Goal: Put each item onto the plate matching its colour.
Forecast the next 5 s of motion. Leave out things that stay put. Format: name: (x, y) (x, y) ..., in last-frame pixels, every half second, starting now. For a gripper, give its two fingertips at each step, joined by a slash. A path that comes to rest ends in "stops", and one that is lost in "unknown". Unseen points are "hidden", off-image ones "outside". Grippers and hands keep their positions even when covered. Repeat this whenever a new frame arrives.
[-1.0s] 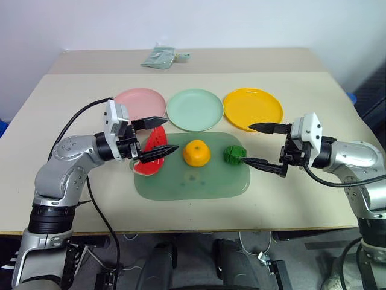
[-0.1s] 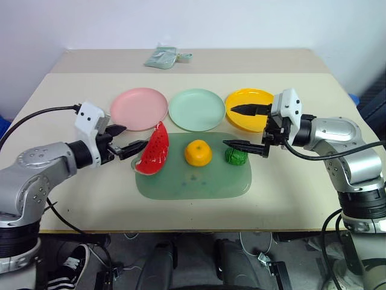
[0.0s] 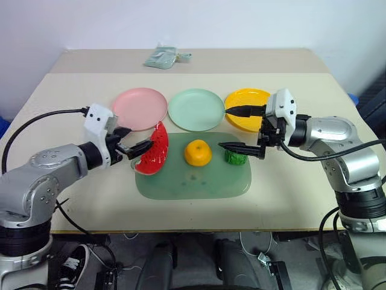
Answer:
red watermelon slice: (153, 151) (153, 149) (155, 146) (138, 91) (139, 89) (141, 101) stops
orange fruit: (197, 153) (197, 153) (197, 153) (197, 153) (197, 153) (197, 153) (197, 153) (197, 153) (195, 147) (213, 126) (247, 109)
left gripper: (132, 130)/(154, 142) (147, 143)/(166, 149) (151, 143)/(159, 146) (131, 93)/(139, 95) (129, 84)/(141, 86) (124, 78)/(148, 87) (147, 116)/(158, 140) (144, 131)/(151, 162) (142, 135)/(149, 166) (145, 124)/(156, 152) (149, 113)/(163, 137)
right gripper: (225, 111)/(218, 144) (221, 113)/(214, 147) (223, 113)/(215, 146) (222, 101)/(211, 133) (225, 99)/(211, 129) (224, 102)/(210, 131) (214, 116)/(204, 146) (202, 131)/(195, 157) (197, 131)/(186, 154) (214, 116)/(203, 133) (237, 109)/(229, 123)

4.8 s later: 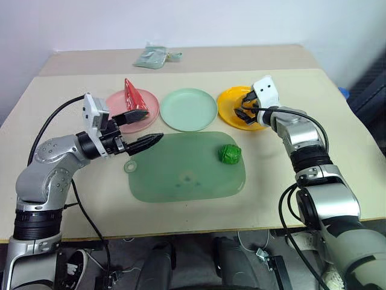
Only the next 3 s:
small green cabbage: (235, 155) (235, 155) (229, 139) (218, 112) (196, 99) (183, 111) (178, 115)
left gripper: (149, 112)/(163, 134) (149, 116)/(161, 141) (145, 117)/(158, 142) (140, 117)/(155, 139) (136, 116)/(154, 134) (138, 122)/(154, 142) (144, 127)/(157, 148)
right gripper: (243, 100)/(235, 110) (229, 122)/(222, 143) (221, 120)/(212, 143) (217, 101)/(204, 121) (209, 91)/(194, 109) (222, 98)/(208, 123) (230, 123)/(222, 153)

